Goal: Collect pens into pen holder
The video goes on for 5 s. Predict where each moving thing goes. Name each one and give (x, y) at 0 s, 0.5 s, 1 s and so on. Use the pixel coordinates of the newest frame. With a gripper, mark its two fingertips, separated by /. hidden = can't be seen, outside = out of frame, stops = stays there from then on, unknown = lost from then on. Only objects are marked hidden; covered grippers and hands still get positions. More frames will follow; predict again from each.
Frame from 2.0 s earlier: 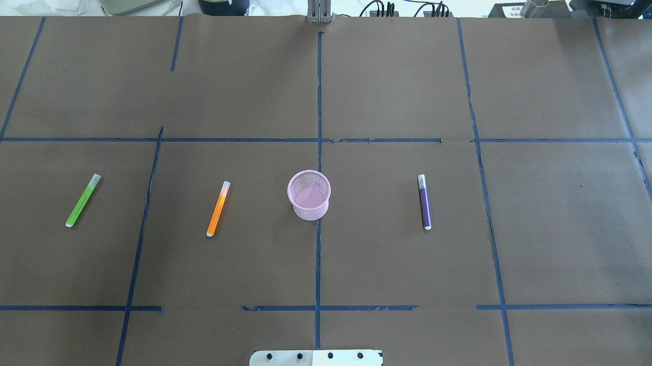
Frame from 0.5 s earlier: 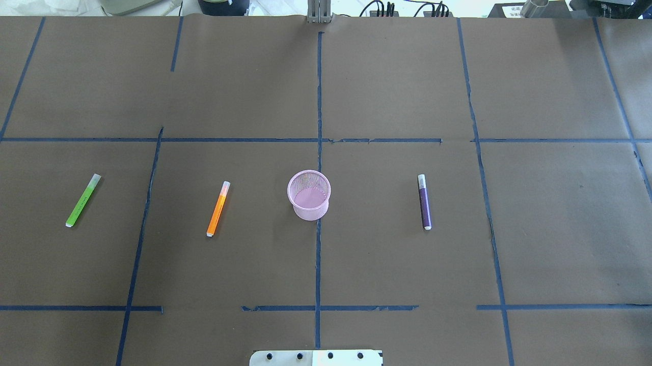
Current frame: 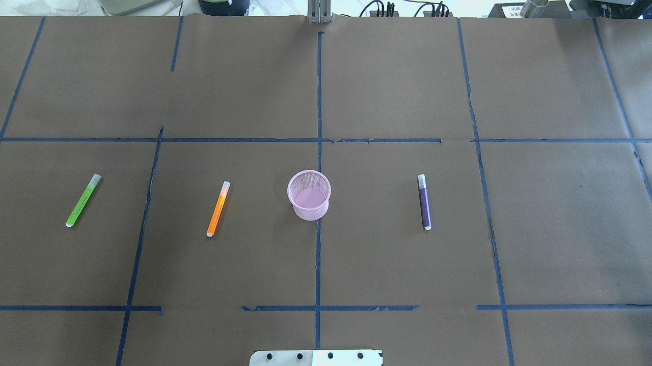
green highlighter pen: (84, 200) (84, 200) (84, 200) (84, 200) (84, 200) (84, 200) (85, 197) (111, 182) (173, 174) (252, 177) (296, 176)
robot's left gripper: outside outside (25, 181)/(55, 192) (60, 186)/(88, 198) (72, 186)/(95, 197) (77, 189)/(95, 198) (84, 192)/(91, 196) (103, 179)/(108, 182) (169, 163)/(175, 166) (271, 168)/(278, 170) (305, 167)/(312, 168)

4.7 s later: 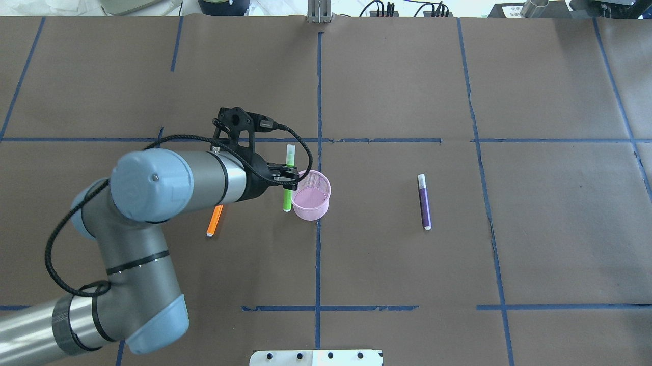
green highlighter pen: (289, 178) (302, 173) (309, 183) (310, 191) stops
robot's left gripper: (297, 169)/(304, 171) (305, 163)/(312, 164) (296, 162)/(322, 167) (288, 169)/(317, 176) (238, 174)/(264, 180) (216, 176)/(243, 182) stops
robot's right gripper: outside outside outside outside outside outside outside outside outside outside (643, 153)/(649, 151)

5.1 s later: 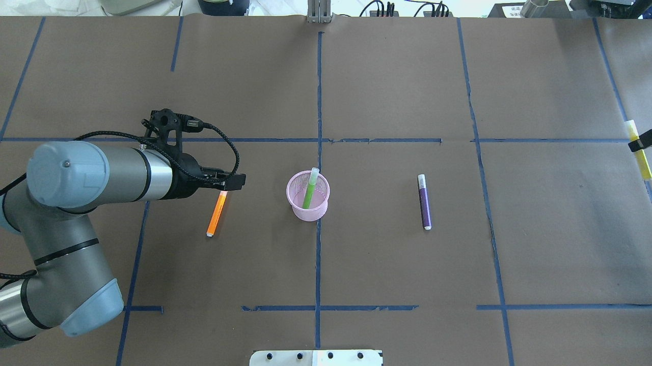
yellow highlighter pen: (639, 150) (558, 143) (478, 136) (401, 143) (341, 158) (326, 171) (320, 184) (313, 191) stops
robot's left gripper: (218, 173)/(245, 179) (217, 173)/(245, 179) (215, 175)/(242, 182) (208, 182)/(234, 189) (203, 187)/(230, 196) (204, 188)/(230, 196) (205, 188)/(232, 196) (210, 189)/(234, 197) (210, 195)/(232, 201) (214, 198)/(226, 201) (223, 196)/(230, 198)
robot's right gripper: (635, 149)/(641, 147) (562, 137)/(569, 136) (484, 131)/(492, 132) (387, 139)/(395, 141) (337, 152)/(345, 154) (326, 160)/(334, 161) (313, 169)/(341, 174) (303, 166)/(345, 174) (353, 172)/(392, 181) (374, 174)/(413, 183) (383, 173)/(422, 183)

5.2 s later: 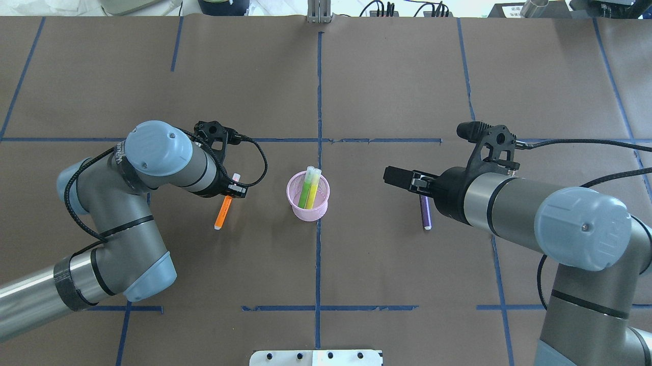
orange highlighter pen: (227, 201) (272, 173) (304, 158) (307, 166) (303, 185) (300, 196) stops
robot's left gripper: (238, 185)/(244, 186) (278, 143)/(285, 144) (303, 145)/(310, 146) (306, 155)/(313, 156) (301, 155)/(317, 157) (293, 153)/(317, 158) (247, 152)/(271, 159) (179, 154)/(200, 163) (146, 161)/(166, 172) (144, 161)/(164, 172) (129, 154)/(150, 165)
robot's right gripper: (396, 175)/(434, 184) (405, 174)/(443, 184) (406, 174)/(444, 184) (407, 174)/(445, 184) (407, 174)/(445, 184) (410, 183)/(448, 190) (405, 188)/(443, 191) (406, 188)/(443, 187) (408, 188)/(444, 189) (406, 197)/(440, 197) (410, 202)/(437, 202)

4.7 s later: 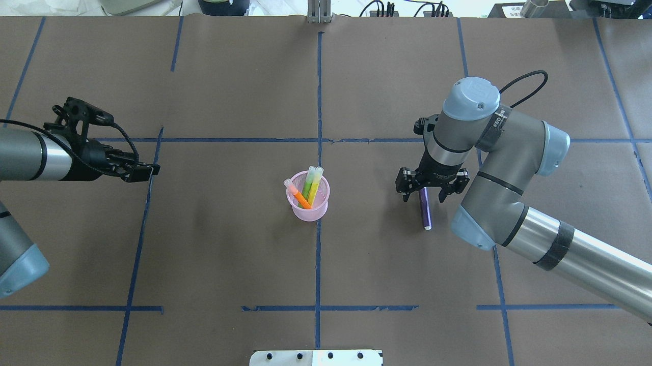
purple highlighter pen: (425, 202) (425, 202) (425, 202) (425, 199) (390, 182) (356, 174) (329, 168) (324, 171) (322, 181) (320, 190) (319, 191)
robot's left gripper: (137, 157)/(157, 168) (124, 153)/(148, 165) (123, 153)/(147, 165) (123, 153)/(147, 165) (111, 150)/(134, 162) (71, 133)/(95, 148) (20, 121)/(46, 140) (2, 127)/(29, 147) stops
robot's right gripper: (407, 199)/(439, 200) (411, 203)/(436, 203) (415, 202)/(434, 202) (418, 199)/(425, 200) (389, 181)/(397, 182) (349, 176)/(357, 178) (325, 165)/(333, 167) (322, 165)/(330, 166) (321, 170)/(330, 172) (302, 169)/(340, 174) (312, 154)/(355, 159)

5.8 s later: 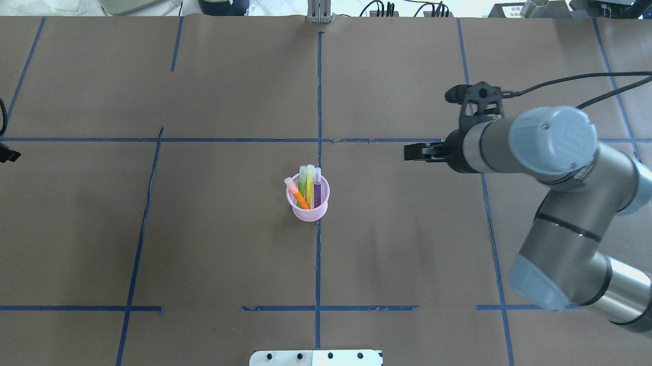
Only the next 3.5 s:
robot's left gripper: outside/(12, 158) outside outside outside outside outside outside outside
robot's right gripper: (440, 156)/(479, 154) (564, 151)/(601, 143) outside outside outside outside outside outside

